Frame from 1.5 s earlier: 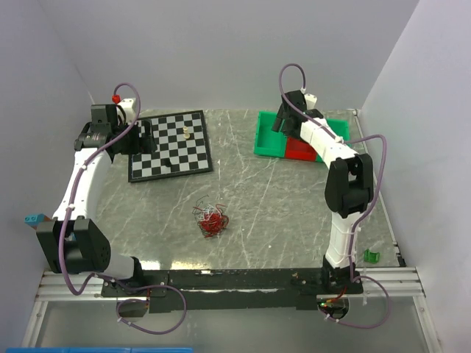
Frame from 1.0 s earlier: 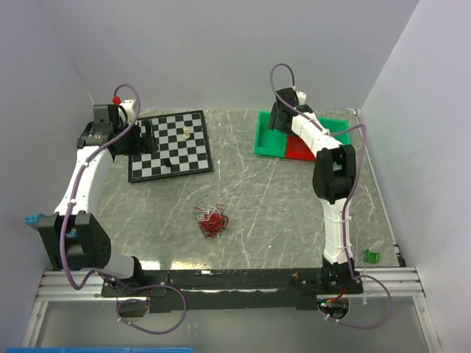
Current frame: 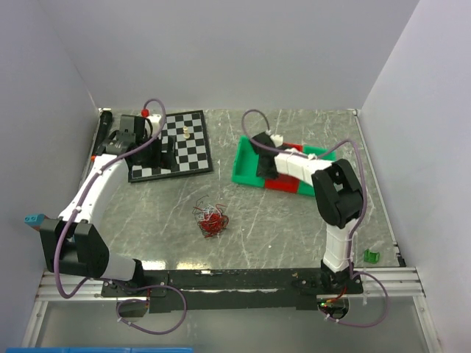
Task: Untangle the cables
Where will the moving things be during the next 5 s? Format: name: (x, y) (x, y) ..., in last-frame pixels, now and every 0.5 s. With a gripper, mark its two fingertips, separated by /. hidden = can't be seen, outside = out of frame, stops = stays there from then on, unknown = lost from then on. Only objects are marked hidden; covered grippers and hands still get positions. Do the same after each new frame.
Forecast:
green and red three-bin tray: (283, 167) (275, 173) (267, 179) (261, 182) stops
thin black cable: (209, 217) (209, 217) (209, 217) (209, 217) (209, 217) (209, 217) (209, 217) (209, 217) (207, 218) (204, 218) (200, 220)
robot's left gripper: (153, 162)/(175, 165) (154, 174)/(176, 178) (176, 194)/(193, 206) (195, 199)/(208, 210) (204, 202)/(204, 202) (201, 198)/(201, 198) (190, 200)/(195, 207) (198, 195)/(208, 204) (201, 205)/(201, 205) (196, 206)/(196, 206) (188, 215)/(188, 215)
robot's right gripper: (264, 176)/(269, 177) (245, 193)/(251, 193) (236, 185)/(251, 187) (242, 210)/(254, 210) (223, 212)/(234, 211) (211, 221)/(216, 220) (227, 228)/(227, 228) (235, 235)/(243, 233) (232, 233)/(238, 231) (221, 224)/(230, 222) (222, 228)/(222, 228)

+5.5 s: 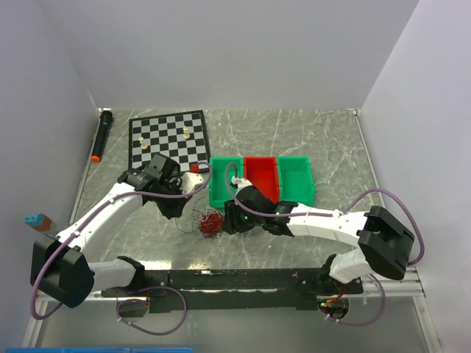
red cable bundle: (210, 224) (210, 224) (220, 229) (233, 233) (248, 235) (250, 237) (252, 238) (249, 237) stops
thin black cable: (197, 221) (195, 221) (194, 221) (187, 210) (176, 193) (135, 154) (73, 121) (137, 128) (176, 186) (181, 195) (183, 201)
white cable: (207, 217) (207, 217) (214, 220) (221, 227) (228, 237) (227, 242) (231, 247) stops
white cable: (207, 217) (207, 217) (214, 220) (221, 227) (228, 237) (227, 242) (231, 247) stops
robot's left gripper: (181, 216)/(181, 216) (178, 215)/(178, 215) (176, 213)/(176, 213) (133, 180)/(133, 180) (99, 136)/(99, 136) (61, 90)/(61, 90) (18, 39)/(18, 39) (99, 65)/(99, 65) (165, 91)/(166, 93) (187, 172)/(196, 184) (182, 184)/(187, 202)
robot's right gripper: (223, 228)/(232, 225) (222, 223)/(227, 222) (226, 223)/(226, 223) (264, 237)/(264, 237) (286, 249)/(286, 249) (290, 256)/(290, 256) (290, 258)/(290, 258) (280, 254)/(280, 254) (275, 253)/(275, 253) stops

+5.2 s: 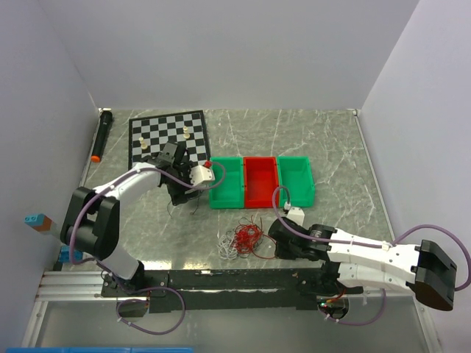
thin black cable: (183, 201) (185, 199) (203, 160) (229, 133) (235, 142) (236, 136) (227, 139) (230, 164) (229, 179) stops
robot's left gripper: (182, 184)/(186, 202) (184, 194)/(184, 194) (201, 125)/(201, 125) (233, 109)/(233, 109) (237, 125)/(237, 125) (230, 98)/(230, 98) (221, 109)/(221, 109) (224, 141)/(224, 141) (226, 161)/(226, 161) (225, 169)/(225, 169) (226, 179)/(226, 179)

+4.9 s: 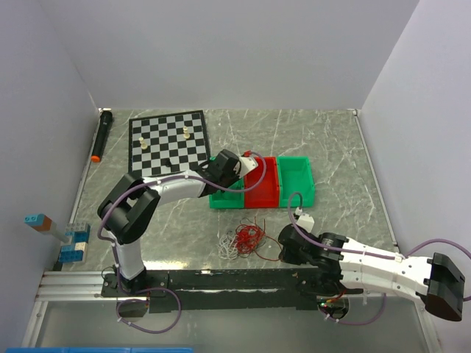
red cable bundle: (249, 237) (249, 237) (249, 237) (249, 237) (249, 237) (251, 234) (264, 223) (299, 207) (333, 191) (255, 220) (266, 233)
white cable: (228, 246) (228, 246) (228, 246) (228, 247) (229, 246) (220, 236) (203, 229) (185, 230) (168, 232) (174, 205) (183, 200)
white cable: (228, 246) (228, 246) (228, 246) (228, 247) (229, 246) (224, 237) (211, 232) (191, 234) (171, 235) (178, 209) (186, 203)
robot's left gripper: (226, 179)/(226, 179) (228, 172)/(235, 183) (226, 201)/(229, 215) (223, 239)/(222, 252) (227, 244)/(227, 246) (205, 226)/(205, 226) (164, 229)/(164, 229) (150, 232)/(150, 232) (151, 215)/(151, 215) (169, 193)/(169, 193) (179, 186)/(179, 186)
robot's right gripper: (281, 257)/(281, 257) (281, 257)/(281, 257) (282, 254)/(282, 254) (283, 254)/(283, 254) (284, 254)/(284, 254) (288, 248)/(288, 248) (298, 207)/(298, 207) (314, 182)/(314, 182) (332, 176)/(332, 176) (287, 200)/(287, 200) (270, 232)/(280, 230)

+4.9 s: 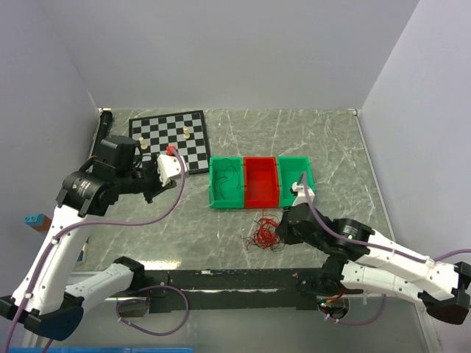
white cable: (180, 201) (193, 195) (194, 198) (194, 194) (196, 191) (183, 175) (184, 158) (185, 187) (187, 229) (188, 235) (188, 235)
white cable: (184, 204) (197, 199) (197, 204) (197, 201) (201, 199) (217, 209) (222, 201) (215, 215) (202, 233) stops
robot's left gripper: (176, 185)/(176, 185) (183, 186)/(183, 186) (184, 188)/(184, 188) (186, 186)/(186, 186) (186, 184)/(186, 184) (169, 138)/(169, 138) (135, 89)/(135, 89) (181, 157)/(183, 159) (184, 171)/(188, 182) (179, 199)/(187, 217) (172, 209)/(178, 218)
robot's right gripper: (276, 231)/(278, 230) (237, 219)/(250, 210) (206, 228)/(216, 213) (196, 220)/(204, 210) (205, 212)/(205, 212) (220, 229)/(220, 229) (222, 224)/(222, 224) (237, 245)/(244, 240) (218, 230)/(229, 220) (223, 238)/(234, 228) (226, 239)/(237, 230)

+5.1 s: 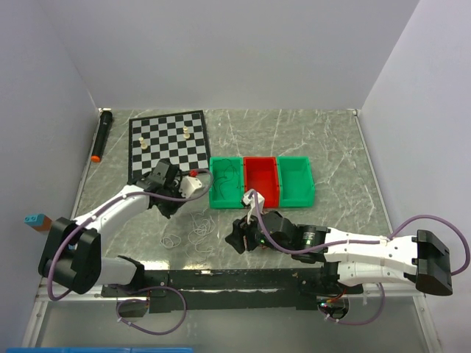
white cable: (188, 235) (187, 186) (174, 177) (165, 166) (148, 147) (116, 116) (52, 114) (120, 132) (136, 153) (142, 148) (140, 154)
white cable: (200, 235) (193, 204) (190, 210) (189, 210) (191, 201) (196, 197) (212, 218) (233, 210) (244, 191) (268, 145) (256, 157)
robot's left gripper: (174, 212)/(175, 213) (182, 165)/(182, 165) (172, 160)/(172, 160) (162, 143)/(162, 143) (152, 127)/(152, 127) (94, 68)/(94, 68) outside (112, 82)/(112, 82) (125, 98)/(125, 98) (125, 100)/(125, 100) (128, 101)/(128, 101)
robot's right gripper: (226, 239)/(237, 230) (224, 243)/(236, 233) (207, 230)/(223, 217) (189, 230)/(204, 215) (160, 211)/(174, 198) (192, 219)/(192, 219) (204, 229)/(204, 229) (205, 171)/(205, 171) (216, 125)/(216, 125) (242, 82)/(242, 82) (232, 92)/(232, 92)

